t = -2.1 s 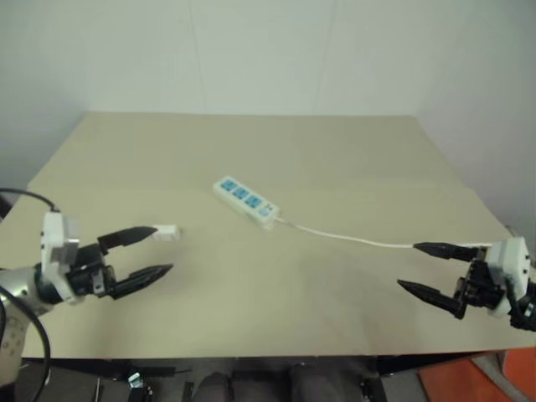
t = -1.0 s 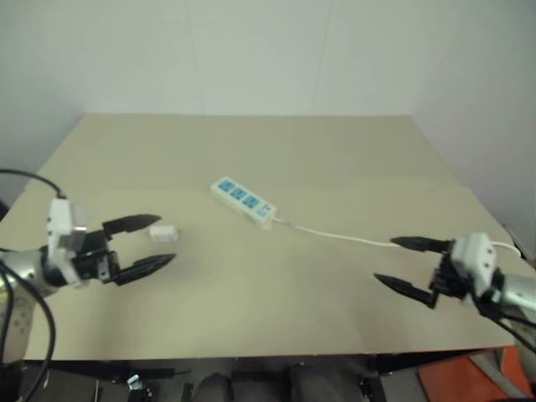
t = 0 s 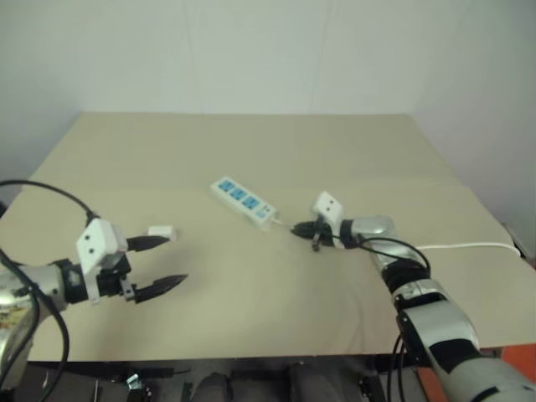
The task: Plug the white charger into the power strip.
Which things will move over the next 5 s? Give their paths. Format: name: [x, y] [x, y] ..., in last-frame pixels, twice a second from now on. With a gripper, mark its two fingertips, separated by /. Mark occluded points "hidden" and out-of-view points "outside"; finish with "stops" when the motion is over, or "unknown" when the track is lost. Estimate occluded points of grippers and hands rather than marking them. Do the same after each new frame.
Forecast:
white power strip with blue sockets: [245, 201] [259, 221] [262, 225] [262, 225] [262, 225] [260, 225] [258, 225] [246, 245] [228, 278] [224, 284] [224, 284]
left gripper: [170, 240]/[188, 276] [167, 236]/[183, 272] [169, 233]/[184, 269] [168, 228]/[183, 264] [167, 223]/[183, 259] [170, 223]/[185, 259] [173, 224]/[189, 260] [166, 208]/[179, 241] [152, 212]/[154, 238] [155, 217]/[156, 243] [158, 221]/[159, 247]
right gripper: [293, 227]/[291, 231] [312, 249]/[309, 254] [309, 247]/[300, 258] [301, 238]/[286, 254] [292, 229]/[271, 250] [291, 230]/[270, 250] [289, 231]/[268, 250] [281, 244]/[266, 268] [267, 264]/[261, 297] [264, 268]/[257, 304] [263, 269]/[257, 304]

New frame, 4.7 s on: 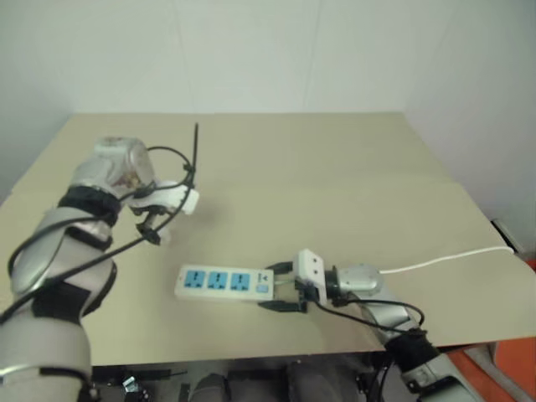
white charger: [156, 235] [156, 235] [156, 235] [187, 229] [219, 223] [242, 228] [240, 248] [237, 267] [238, 274] [237, 277] [234, 280]
left gripper: [158, 219]/[160, 245] [157, 223]/[159, 249] [157, 228]/[159, 245] [191, 219]/[192, 235] [224, 209]/[225, 224] [249, 211]/[250, 225] [246, 232]/[247, 246] [244, 254]/[244, 266] [246, 260]/[245, 273] [245, 264]/[244, 278] [242, 268]/[242, 283]

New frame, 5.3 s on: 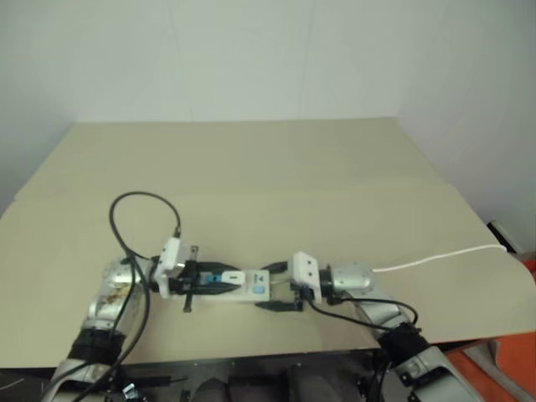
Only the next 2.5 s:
white power strip with blue sockets: [221, 286] [221, 287] [221, 287] [223, 284] [229, 279] [229, 279]
white charger: [234, 282] [234, 284] [234, 284] [237, 280] [244, 275] [244, 275]
left gripper: [241, 271]/[241, 286] [240, 272]/[241, 292] [227, 263]/[227, 302] [183, 234]/[186, 273] [161, 245]/[167, 282] [162, 242]/[170, 280]
right gripper: [260, 269]/[255, 304] [260, 271]/[255, 306] [260, 271]/[254, 306] [273, 268]/[268, 306] [341, 269]/[340, 310] [348, 272]/[342, 312]

